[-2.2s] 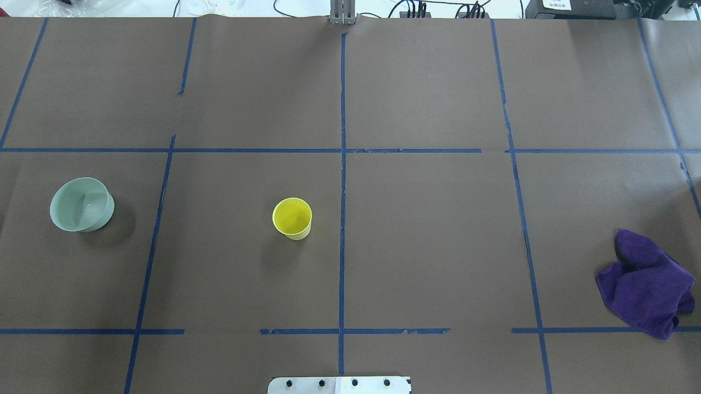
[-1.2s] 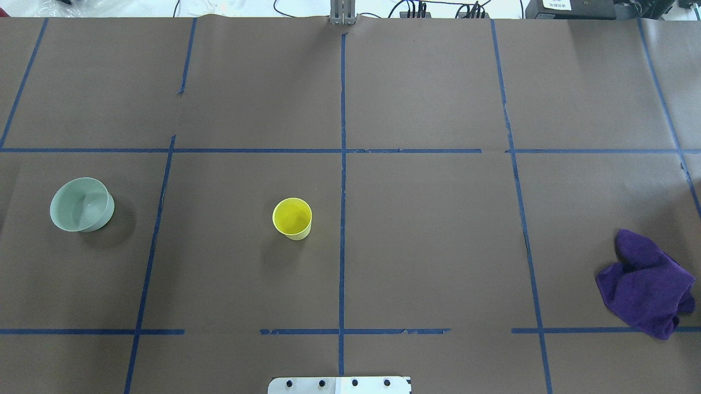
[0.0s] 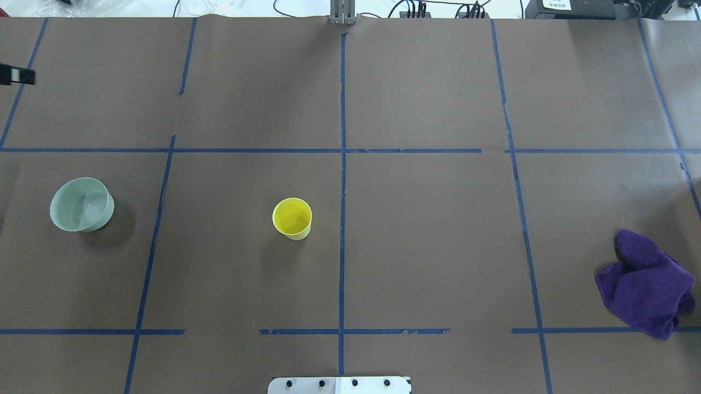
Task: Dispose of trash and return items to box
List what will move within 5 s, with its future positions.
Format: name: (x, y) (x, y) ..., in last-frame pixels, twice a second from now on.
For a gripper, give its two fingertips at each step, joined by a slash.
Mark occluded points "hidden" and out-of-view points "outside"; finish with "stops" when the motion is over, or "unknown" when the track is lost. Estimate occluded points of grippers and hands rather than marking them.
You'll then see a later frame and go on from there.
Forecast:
robot's left gripper: outside/(29, 78) (117, 132)/(154, 133) (207, 187)/(247, 176) (248, 207)/(274, 197) (258, 227)/(281, 219) (267, 231)/(278, 227) (268, 231)/(278, 228) (265, 226)/(277, 222) (257, 214)/(273, 209) (265, 212)/(282, 207) (272, 218)/(287, 214)

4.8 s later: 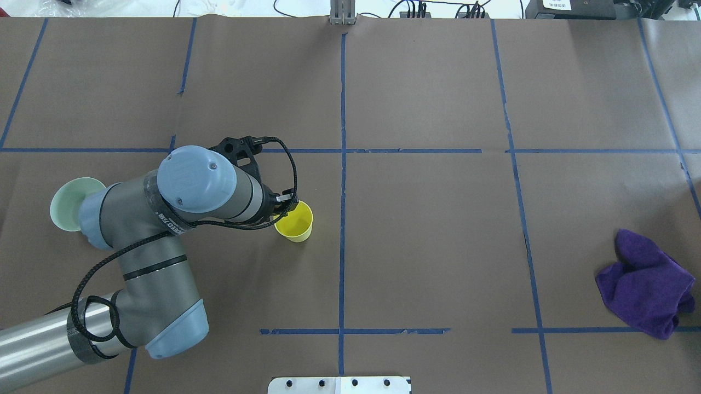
yellow cup: (294, 220) (294, 215) (272, 188) (144, 155) (15, 123) hidden hidden hidden hidden hidden hidden
robot's left gripper: (269, 215)/(285, 210) (277, 220)/(284, 218) (257, 186)/(258, 185) (145, 115)/(147, 115) outside outside outside outside outside outside outside
robot's right gripper: outside outside outside outside (644, 133)/(673, 111) (627, 134)/(656, 110) (626, 134)/(655, 110) (627, 135)/(657, 111) (628, 136)/(659, 112) (625, 140)/(655, 116) (625, 145)/(655, 122)

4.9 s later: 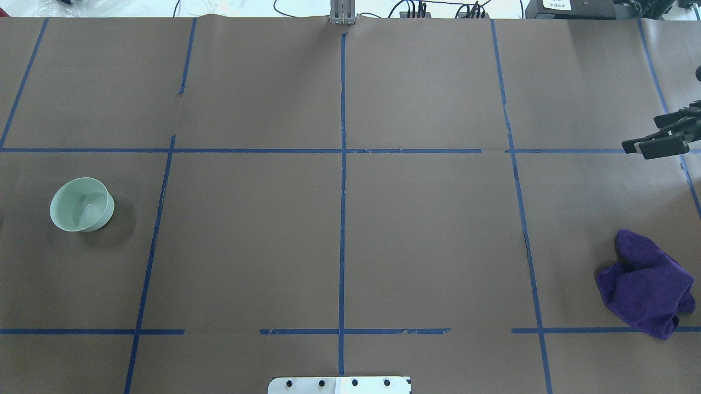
robot's left gripper: outside outside outside outside outside outside outside outside outside outside/(19, 126) (19, 170)/(54, 174)
robot's right gripper: (625, 144)/(655, 120) (622, 172)/(653, 152) (656, 240)/(690, 220) (658, 268)/(684, 249) (651, 270)/(660, 261) (680, 239)/(681, 239) outside outside outside outside outside

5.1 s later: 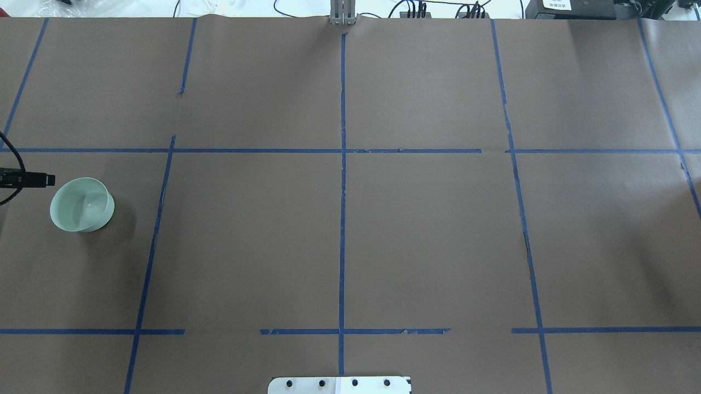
pale green bowl: (82, 205) (82, 205) (83, 206) (71, 202) (20, 179) hidden hidden hidden hidden hidden hidden
robot's left gripper: (23, 175)/(55, 178) (32, 195)/(57, 197) (52, 204)/(65, 205) (63, 207)/(64, 207) (1, 175)/(2, 175) outside outside outside outside outside outside
robot's right gripper: outside outside (700, 137)/outside stops

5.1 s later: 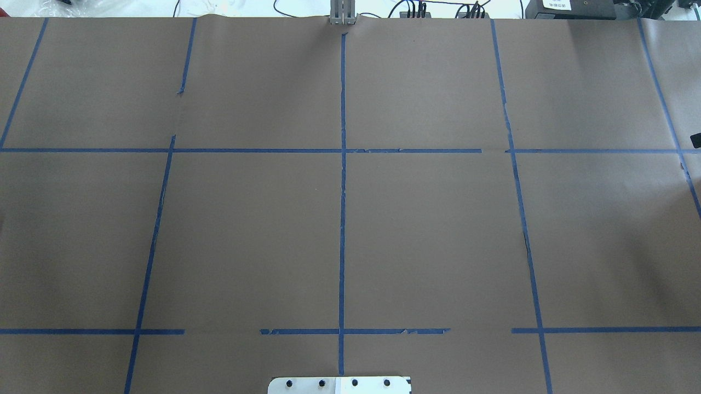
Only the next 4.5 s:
robot's right gripper: (696, 140)/outside (692, 142)/outside (699, 151)/outside outside outside outside outside outside outside outside

